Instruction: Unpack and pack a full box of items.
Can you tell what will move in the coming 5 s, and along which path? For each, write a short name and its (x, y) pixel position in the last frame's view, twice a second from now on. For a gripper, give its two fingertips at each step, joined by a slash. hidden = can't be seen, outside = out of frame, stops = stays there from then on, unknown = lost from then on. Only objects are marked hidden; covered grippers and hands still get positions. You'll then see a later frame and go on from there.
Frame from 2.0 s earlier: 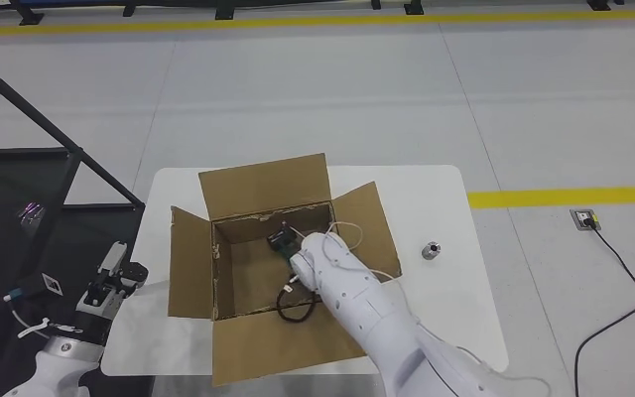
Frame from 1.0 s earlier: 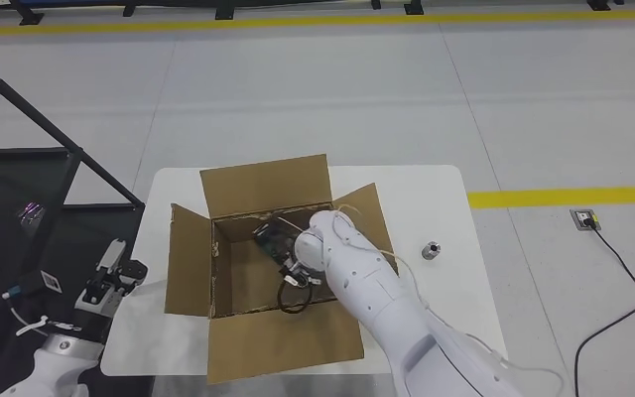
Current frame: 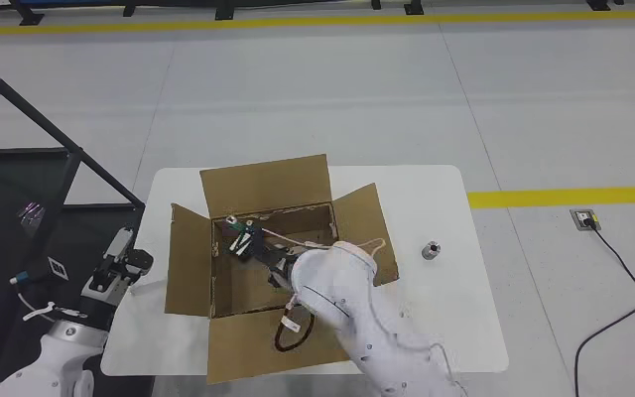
green-handled ratchet wrench: (256, 248) (384, 226) (411, 240) (439, 253) (455, 262) stops
robot's left gripper: (141, 254)/(125, 230) (163, 250)/(152, 227) (157, 248)/(144, 224) (150, 250)/(137, 226) (147, 251)/(134, 226) (135, 256)/(138, 246) (142, 287)/(172, 304) (137, 283)/(181, 301) (147, 270)/(202, 289) (140, 249)/(195, 262) (89, 268)/(117, 290)
robot's right gripper: (272, 262)/(273, 261) (383, 247)/(385, 247) (457, 276)/(459, 276) (451, 274)/(453, 275) (441, 270)/(458, 277) (427, 237)/(473, 252) (399, 223)/(451, 223) (385, 229)/(439, 225) (382, 242)/(435, 232) (395, 264)/(447, 252) (410, 269)/(462, 263)

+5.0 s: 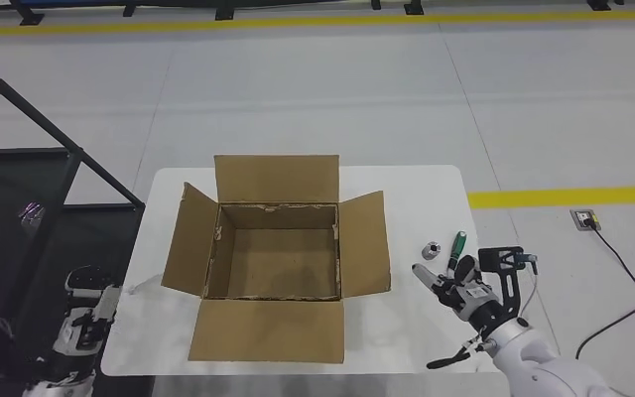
green-handled ratchet wrench: (453, 263) (453, 263) (453, 263) (453, 263) (453, 263) (453, 263) (438, 210) (397, 166) (291, 198) (288, 210) (289, 249)
robot's left gripper: (89, 268)/(117, 290) (82, 268)/(106, 290) (82, 268)/(106, 290) (82, 268)/(106, 290) (82, 268)/(106, 290) (82, 268)/(106, 290) (84, 267)/(108, 289) (83, 275)/(107, 291) (67, 279)/(85, 290) stops
robot's right gripper: (410, 269)/(462, 263) (441, 243)/(487, 264) (442, 255)/(491, 277) (448, 261)/(473, 271) (442, 264)/(465, 272) (446, 268)/(452, 270) (468, 216)/(470, 217) (371, 174)/(373, 174) (290, 214)/(292, 213) (289, 221)/(290, 220) (288, 256)/(289, 254)

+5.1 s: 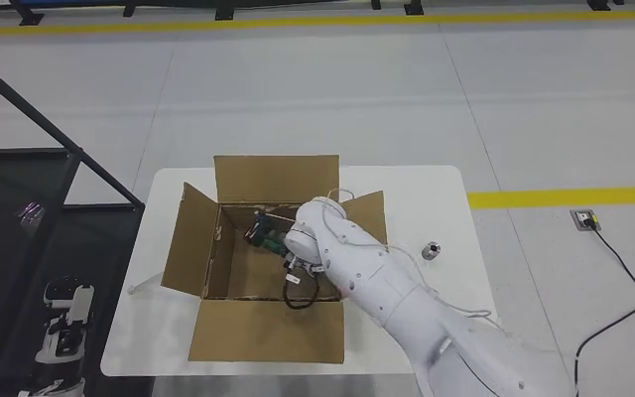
robot's right gripper: (290, 260)/(291, 259) (294, 269)/(294, 268) (289, 276)/(299, 260) (264, 282)/(293, 235) (256, 287)/(302, 230) (397, 262)/(469, 246) (413, 253)/(465, 248) (409, 247)/(456, 245) (414, 250)/(441, 250) (433, 230)/(442, 229) (374, 216)/(385, 208)

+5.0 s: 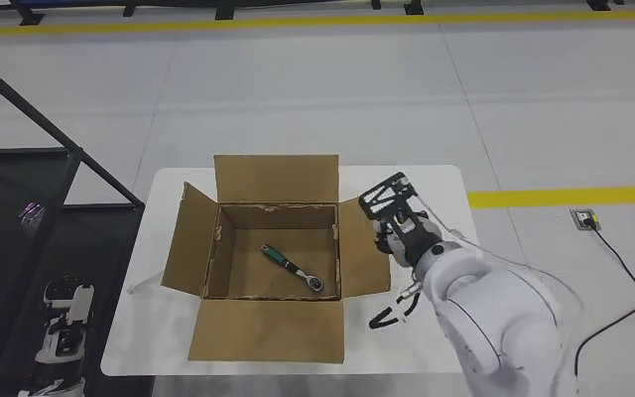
robot's left gripper: (67, 279)/(86, 290) (67, 279)/(86, 290) (67, 279)/(86, 290) (67, 279)/(86, 290) (75, 275)/(100, 283) (144, 265)/(185, 282) (196, 269)/(236, 296) (227, 263)/(268, 285) (227, 263)/(268, 284) (190, 255)/(225, 264) (166, 304)/(186, 319)
robot's right gripper: (374, 216)/(385, 208) (285, 224)/(292, 215) (290, 252)/(297, 246) (287, 262)/(306, 245) (257, 254)/(277, 232) (245, 274)/(290, 225) (270, 283)/(321, 221) (391, 249)/(406, 237) (359, 271)/(352, 239) (300, 260)/(308, 244) (283, 251)/(308, 235)

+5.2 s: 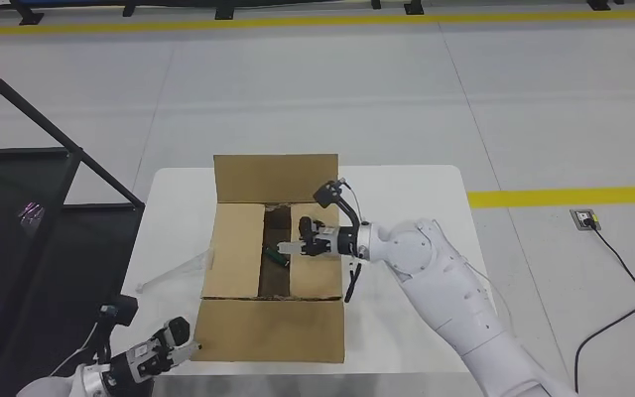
brown cardboard box: (274, 259) (275, 248) (276, 237) (276, 235) (273, 247) (272, 255) stops
clear tape strip: (174, 272) (174, 272) (174, 272) (174, 272) (171, 273) (170, 274) (170, 274) (170, 274) (170, 274) (169, 274) (151, 270)
robot's left gripper: (185, 324)/(198, 350) (206, 342)/(209, 376) (199, 304)/(180, 328) (217, 267)/(222, 267) (221, 263)/(237, 261) (222, 257)/(241, 257) (203, 248)/(217, 248) (153, 273)/(165, 254) (161, 307)/(159, 276) (190, 289)/(172, 260) (176, 263)/(148, 238)
robot's right gripper: (278, 251)/(302, 227) (294, 229)/(316, 207) (342, 182)/(358, 184) (328, 173)/(346, 181) (326, 179)/(332, 177) (308, 202)/(315, 210) (306, 225)/(314, 235) stops

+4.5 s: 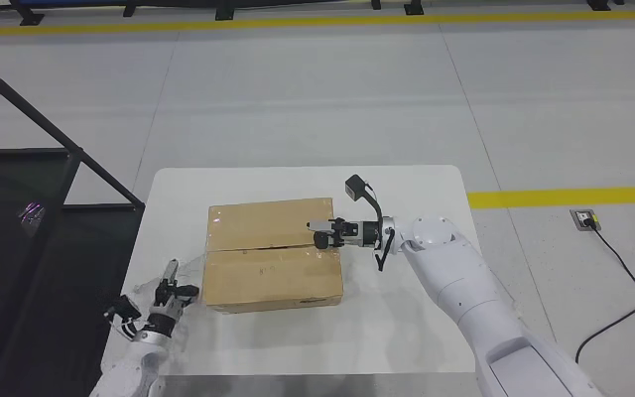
clear tape strip: (169, 274) (151, 270) (134, 236) (179, 236) (217, 241) (250, 249) (264, 252) (264, 253) (264, 253) (264, 255) (269, 257)
robot's left gripper: (190, 289)/(172, 260) (176, 263)/(148, 238) (173, 247)/(154, 233) (200, 243)/(199, 233) (216, 239)/(225, 229) (228, 234)/(244, 223) (221, 231)/(221, 222) (150, 263)/(130, 244) (165, 268)/(155, 247) (181, 275)/(175, 254) (201, 283)/(197, 264)
robot's right gripper: (309, 224)/(316, 237) (309, 224)/(316, 237) (309, 224)/(316, 237) (309, 224)/(316, 237) (315, 230)/(318, 228) (331, 261)/(332, 247) (330, 276)/(334, 258) (303, 235)/(312, 243) (289, 223)/(306, 243) (269, 224)/(291, 244) (247, 225)/(271, 246)

